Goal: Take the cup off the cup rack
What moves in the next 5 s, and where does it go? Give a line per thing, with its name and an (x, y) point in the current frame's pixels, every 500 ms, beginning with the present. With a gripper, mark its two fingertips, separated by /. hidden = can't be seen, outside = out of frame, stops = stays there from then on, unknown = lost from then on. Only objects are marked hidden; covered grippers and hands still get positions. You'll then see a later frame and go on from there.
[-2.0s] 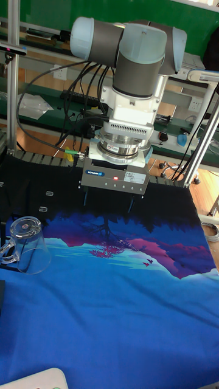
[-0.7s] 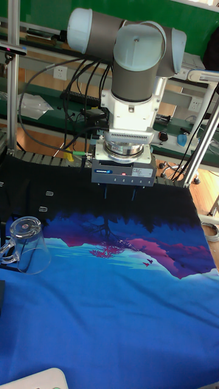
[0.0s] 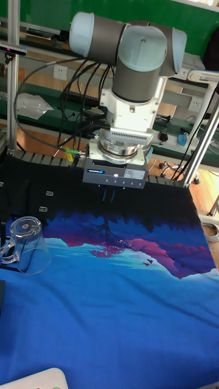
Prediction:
parallel robot gripper: (103, 201)/(112, 202) (99, 203)/(104, 204) (97, 205)/(100, 206) (99, 205)/(102, 206) (98, 206)/(102, 206) (97, 206)/(101, 206) (95, 206)/(98, 206) (92, 206)/(95, 206) (96, 206)/(99, 207) (104, 207)/(108, 207) (113, 207)/(116, 208)

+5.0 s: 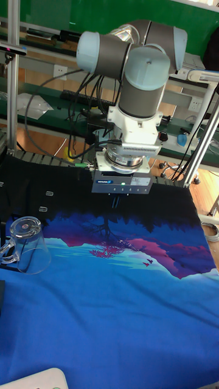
parallel robot gripper: (113, 207)/(116, 208) (103, 206)/(107, 206) (95, 205)/(99, 205) (92, 202)/(95, 202) (90, 200)/(94, 200) (97, 201)/(101, 201) (76, 212)/(87, 211) (57, 219)/(77, 217) (46, 220)/(74, 218) (41, 227)/(66, 223) (33, 232)/(58, 224)

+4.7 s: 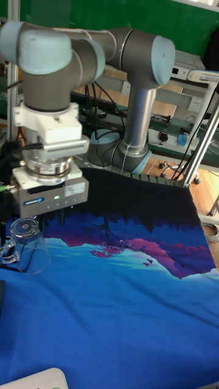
parallel robot gripper: (39, 230)/(63, 225) (30, 233)/(55, 223) (21, 237)/(47, 222) (13, 240)/(40, 221) (9, 242)/(39, 220) (8, 247)/(37, 224) (8, 249)/(36, 225) (9, 247)/(37, 224) (10, 246)/(37, 225) (12, 245)/(38, 226) (13, 244)/(39, 226)

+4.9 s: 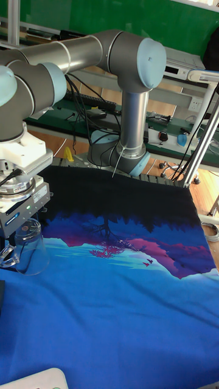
clear glass mug: (28, 247) (28, 245) (28, 243) (28, 242) (28, 238) (28, 234) (28, 230) (28, 228) (29, 222) (30, 217) (32, 211)
parallel robot gripper: (13, 245)/(39, 226) (13, 242)/(40, 224) (13, 240)/(41, 222) (14, 238)/(41, 221) (13, 232)/(42, 216) (13, 227)/(42, 212) (13, 222)/(43, 207) (13, 219)/(44, 205) (15, 212)/(46, 199) (16, 205)/(47, 194) (20, 198)/(51, 188)

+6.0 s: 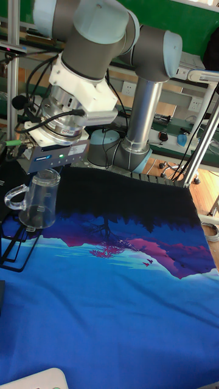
clear glass mug: (36, 199) (46, 196) (56, 195) (65, 196) (74, 198) (79, 200) (80, 202) (80, 204) (80, 207) (88, 216) (100, 227)
parallel robot gripper: (28, 184)/(59, 176) (37, 182)/(67, 173) (46, 181)/(76, 171) (54, 183)/(84, 173) (62, 185)/(92, 175) (66, 187)/(96, 177) (67, 188)/(97, 179) (68, 190)/(98, 182) (68, 193)/(100, 187) (77, 200)/(109, 197) (91, 211)/(122, 210)

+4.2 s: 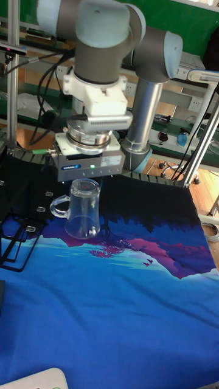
clear glass mug: (80, 209) (93, 220) (106, 232) (111, 243) (112, 254) (113, 265) (90, 261) (76, 256) (72, 252) (75, 255) (79, 257)
parallel robot gripper: (68, 193)/(101, 189) (83, 204)/(114, 202) (97, 215)/(127, 215) (103, 226)/(133, 227) (104, 238)/(135, 239) (105, 249)/(136, 250) (85, 245)/(114, 249) (72, 240)/(100, 243) (68, 238)/(96, 239) (71, 242)/(98, 240) (74, 245)/(101, 242)

